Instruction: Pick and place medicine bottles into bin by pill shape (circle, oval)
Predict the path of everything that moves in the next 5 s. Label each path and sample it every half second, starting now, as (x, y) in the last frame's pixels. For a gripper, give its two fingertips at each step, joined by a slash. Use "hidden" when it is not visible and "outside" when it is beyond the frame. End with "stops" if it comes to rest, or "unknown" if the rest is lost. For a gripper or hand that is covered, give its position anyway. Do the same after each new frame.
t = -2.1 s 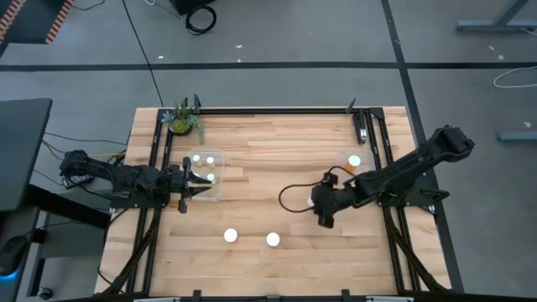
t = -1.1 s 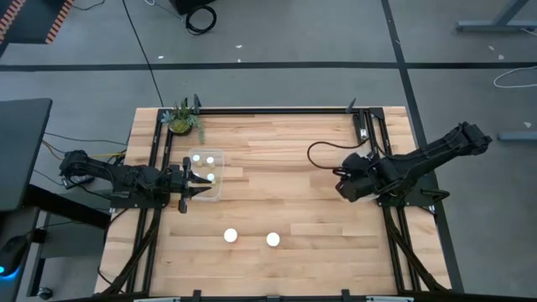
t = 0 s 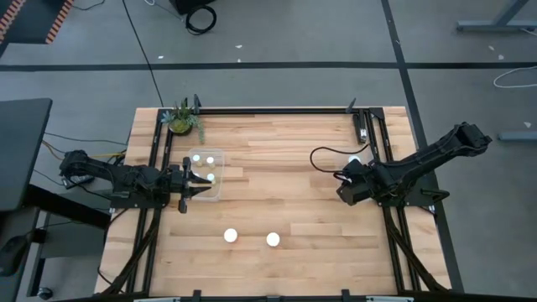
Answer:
robot's right gripper: (344, 183)/(353, 174) (341, 181)/(351, 172) (319, 195)/(325, 183) (302, 220)/(304, 205) (285, 236)/(284, 219) (279, 245)/(276, 225) (275, 249)/(272, 228) (270, 252)/(266, 231) (272, 244)/(270, 228) (278, 231)/(277, 218) (295, 207)/(297, 194)

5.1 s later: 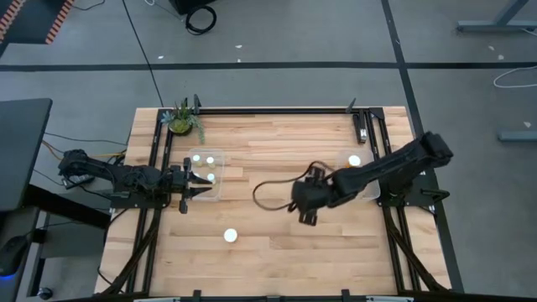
robot's right gripper: (298, 204)/(301, 191) (318, 194)/(323, 183) (338, 186)/(347, 177) (356, 185)/(366, 177) (357, 187)/(367, 180) (357, 186)/(367, 180) (355, 188)/(367, 183) (357, 189)/(368, 185) (356, 191)/(368, 186) (356, 191)/(368, 186) (342, 192)/(353, 185)

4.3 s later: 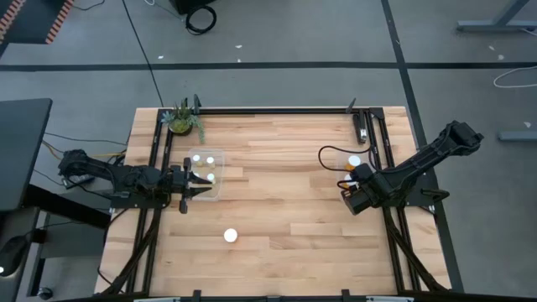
robot's right gripper: (356, 191)/(369, 186) (351, 191)/(363, 185) (332, 194)/(341, 187) (306, 206)/(313, 196) (280, 218)/(285, 205) (262, 230)/(264, 216) (239, 239)/(239, 225) (227, 244)/(225, 226) (228, 246)/(226, 227) (231, 242)/(229, 228) (235, 238)/(234, 224)

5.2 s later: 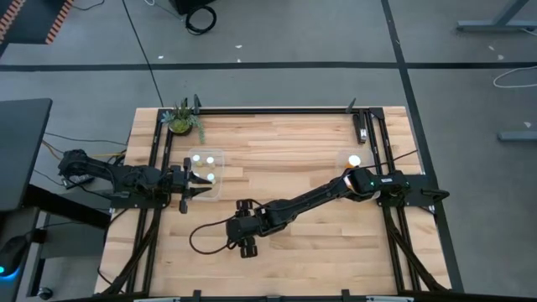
robot's right gripper: (235, 238)/(234, 224) (241, 234)/(240, 221) (250, 224)/(249, 210) (276, 213)/(277, 199) (310, 190)/(316, 179) (328, 180)/(336, 172) (338, 169)/(348, 162) (338, 165)/(348, 158) (341, 163)/(351, 156) (342, 164)/(353, 158) (342, 168)/(353, 162)

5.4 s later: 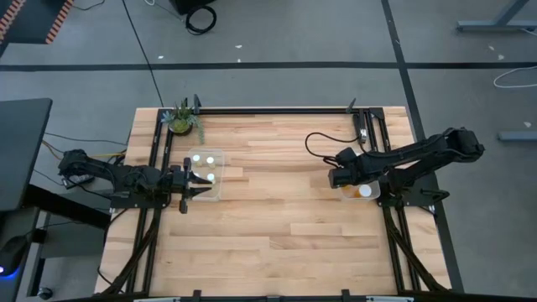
robot's right gripper: (341, 170)/(353, 163) (340, 172)/(351, 164) (337, 168)/(346, 161) (329, 165)/(335, 156) (326, 167)/(328, 159) (325, 165)/(325, 158) (329, 161)/(329, 155) (328, 162)/(328, 157) (327, 162)/(328, 157) (326, 164)/(327, 159) (326, 167)/(326, 162)

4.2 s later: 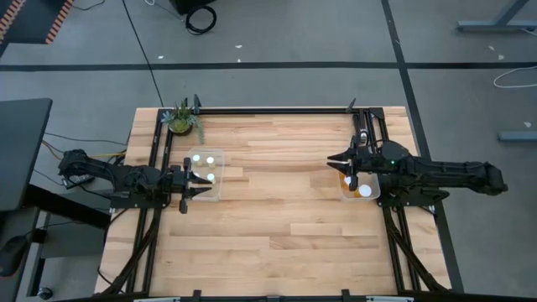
robot's left gripper: (212, 183)/(212, 188) (212, 183)/(212, 188) (212, 183)/(212, 188) (212, 183)/(212, 188) (212, 183)/(212, 187) (208, 169)/(209, 173) stops

